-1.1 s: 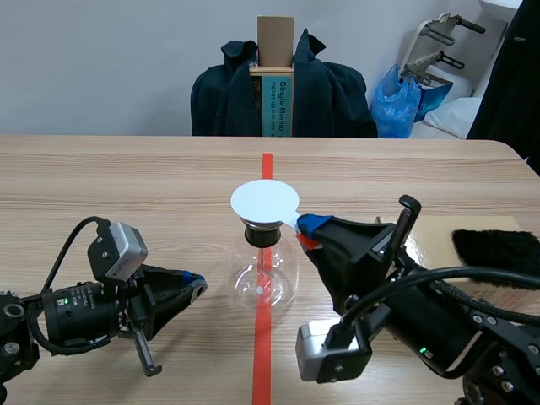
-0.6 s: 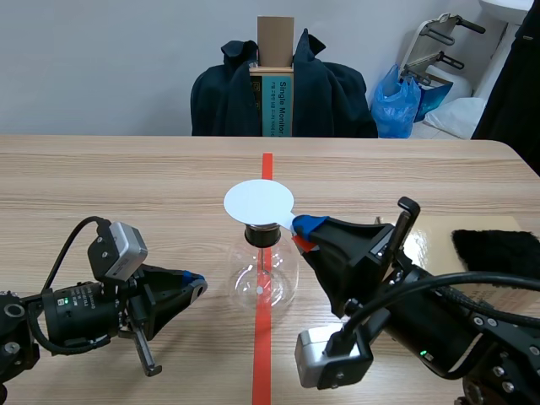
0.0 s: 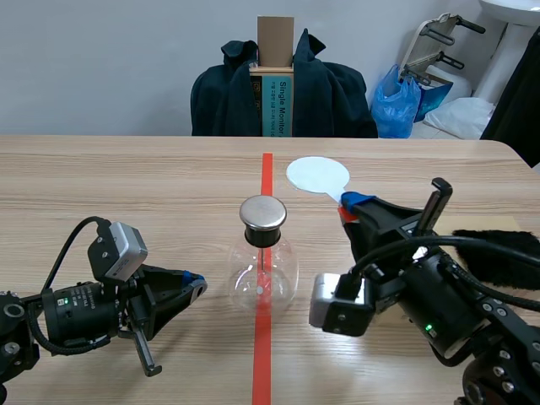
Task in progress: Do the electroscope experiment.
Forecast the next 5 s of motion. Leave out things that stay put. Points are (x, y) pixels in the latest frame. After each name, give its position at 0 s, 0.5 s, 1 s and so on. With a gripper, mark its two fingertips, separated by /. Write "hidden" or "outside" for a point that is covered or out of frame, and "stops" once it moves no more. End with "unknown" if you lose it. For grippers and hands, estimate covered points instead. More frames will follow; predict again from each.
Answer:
white round paddle with red-taped handle: (323, 181) (353, 175) (295, 193) (278, 203) (289, 197) (334, 169) (392, 236) (436, 271) (438, 273) stops
robot's left gripper: (202, 283)/(202, 283) (202, 283)/(202, 283) (202, 283)/(202, 283) (202, 283)/(202, 283) (202, 283)/(202, 283) (202, 283)/(202, 283) (185, 295)/(185, 295) (98, 271)/(117, 335) (74, 257)/(101, 348) (75, 259)/(101, 351) (76, 266)/(101, 355)
robot's right gripper: (344, 201)/(344, 200) (371, 193)/(371, 192) (322, 211)/(323, 210) (301, 225)/(301, 224) (305, 223)/(305, 221) (357, 190)/(357, 189) (421, 262)/(422, 261) (460, 295)/(461, 294) (465, 300)/(470, 292) (456, 324)/(513, 262) outside

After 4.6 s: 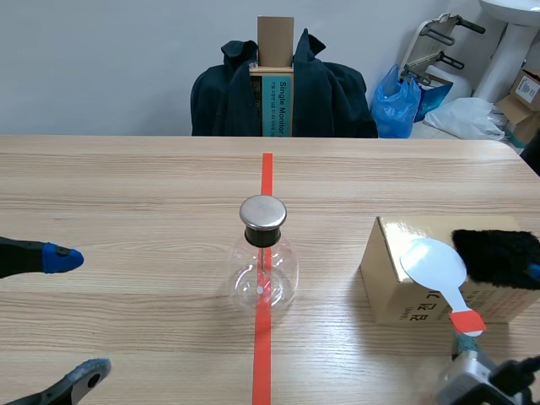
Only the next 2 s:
robot's left gripper: (76, 265)/(101, 357) (76, 266)/(101, 355) (76, 265)/(102, 353) (73, 258)/(101, 342) (56, 236)/(91, 312)
robot's right gripper: (466, 333)/(538, 274) outside (523, 245)/outside (462, 208)/outside (363, 291)/(427, 222)

